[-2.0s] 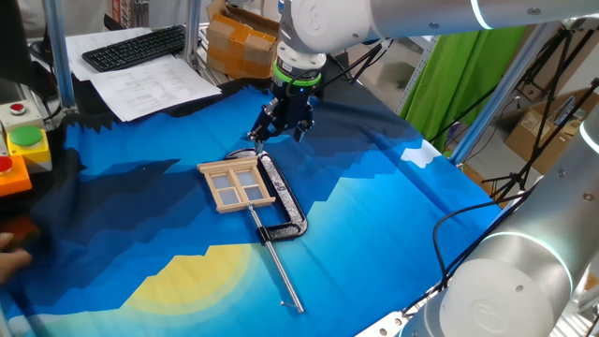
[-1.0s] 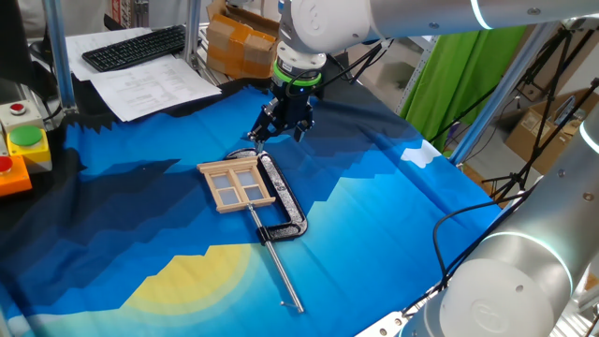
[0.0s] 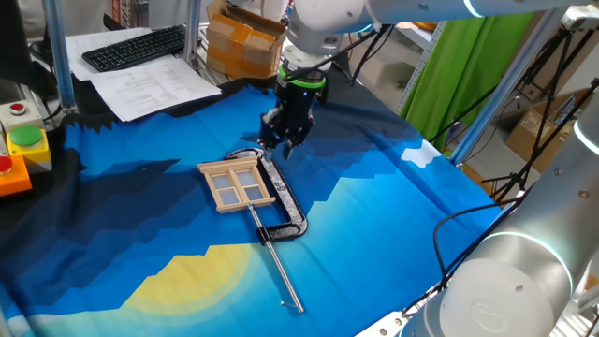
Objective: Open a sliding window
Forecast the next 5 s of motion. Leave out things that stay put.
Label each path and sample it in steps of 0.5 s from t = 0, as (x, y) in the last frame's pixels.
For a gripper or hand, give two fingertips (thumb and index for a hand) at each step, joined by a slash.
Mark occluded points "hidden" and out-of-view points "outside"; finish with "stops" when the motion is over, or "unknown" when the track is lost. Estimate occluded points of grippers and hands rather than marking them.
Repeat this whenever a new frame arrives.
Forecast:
gripper: (265, 159)/(286, 156) (273, 164)/(274, 164) (266, 169)/(266, 169) (257, 166)/(257, 166) (251, 165)/(251, 165) stops

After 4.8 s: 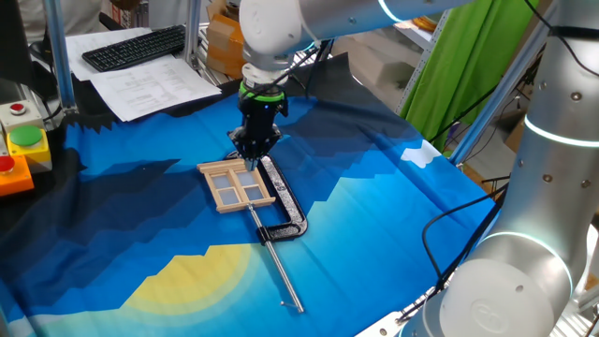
human hand: outside outside outside outside outside outside outside outside outside (51, 228)/(84, 205) (117, 213)/(148, 192)
gripper: (249, 169)/(249, 169) (253, 173)/(253, 173) (253, 171)/(253, 171) (254, 172)/(254, 172) (252, 172)/(252, 172) (251, 176)/(251, 176) (249, 179)/(249, 179) stops

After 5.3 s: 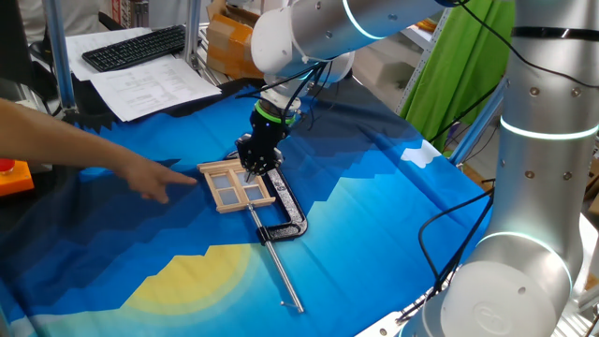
human hand: (167, 202)/(197, 182) (182, 207)/(208, 186) (191, 211)/(215, 189) (194, 212)/(217, 190) (154, 219)/(175, 197) (51, 236)/(66, 215) outside outside outside outside outside
gripper: (248, 180)/(248, 180) (247, 180)/(247, 180) (247, 180)/(247, 180) (247, 180)/(247, 180) (247, 180)/(247, 180) (229, 185)/(229, 185) (220, 185)/(220, 185) stops

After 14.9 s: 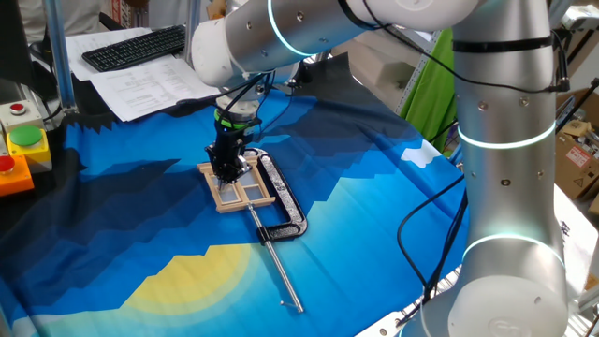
gripper: (223, 189)/(223, 189) (223, 188)/(223, 188) (222, 185)/(222, 185) (222, 184)/(222, 184) (223, 188)/(223, 188) (227, 197)/(227, 197) (228, 202)/(228, 202) (229, 201)/(229, 201) (224, 195)/(231, 201) (221, 190)/(232, 200) (222, 193)/(228, 197)

